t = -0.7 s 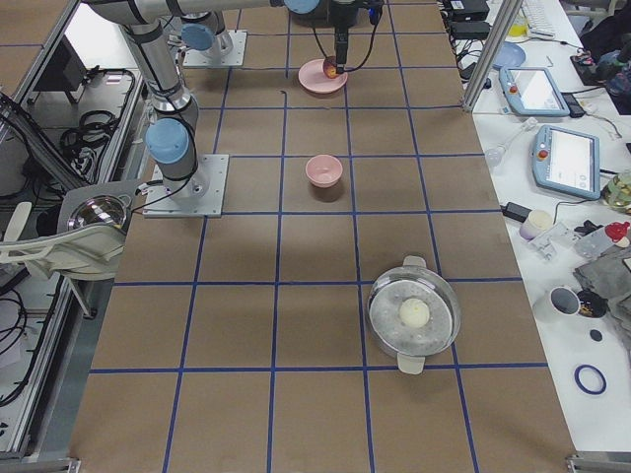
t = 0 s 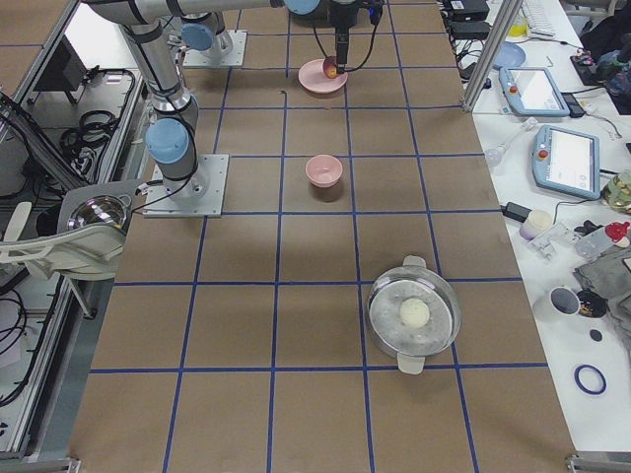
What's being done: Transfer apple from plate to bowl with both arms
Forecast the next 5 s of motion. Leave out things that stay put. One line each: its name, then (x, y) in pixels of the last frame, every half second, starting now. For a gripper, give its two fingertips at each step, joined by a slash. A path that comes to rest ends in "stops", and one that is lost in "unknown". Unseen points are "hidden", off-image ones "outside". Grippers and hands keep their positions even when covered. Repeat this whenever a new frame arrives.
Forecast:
small pink bowl: (323, 171) (323, 171) (323, 171) (323, 171) (323, 171) (323, 171) (323, 171) (323, 171) (324, 170) (328, 151) (332, 132)
left gripper: outside outside outside outside outside outside (350, 47)/(344, 42) (343, 61)/(338, 55) (337, 74)/(332, 66) stops
right gripper: (340, 74)/(341, 70) (340, 77)/(341, 73) (340, 79)/(341, 75) (345, 94)/(346, 90) (351, 114)/(352, 108) (349, 140)/(352, 135) (345, 167)/(349, 162) (337, 179)/(341, 174) (330, 188)/(334, 182) (332, 168)/(335, 162) (333, 147)/(336, 143)

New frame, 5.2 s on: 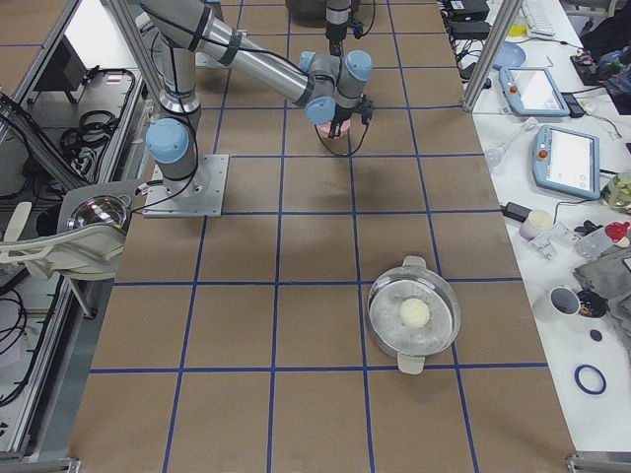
red-yellow apple: hidden hidden hidden hidden (332, 100) (331, 112) (330, 122) stops
left gripper: (336, 73)/(332, 66) (336, 71)/(332, 64) (335, 73)/(331, 66) (335, 87)/(332, 80) (335, 101)/(332, 93) (335, 117)/(332, 109) (334, 127)/(331, 119) outside outside outside outside
right gripper: (333, 138)/(336, 134) (330, 138)/(333, 133) (331, 131)/(334, 126) (339, 109)/(341, 104) (348, 86)/(349, 81) (352, 73)/(353, 68) (353, 68)/(354, 63) (354, 71)/(354, 66) stops

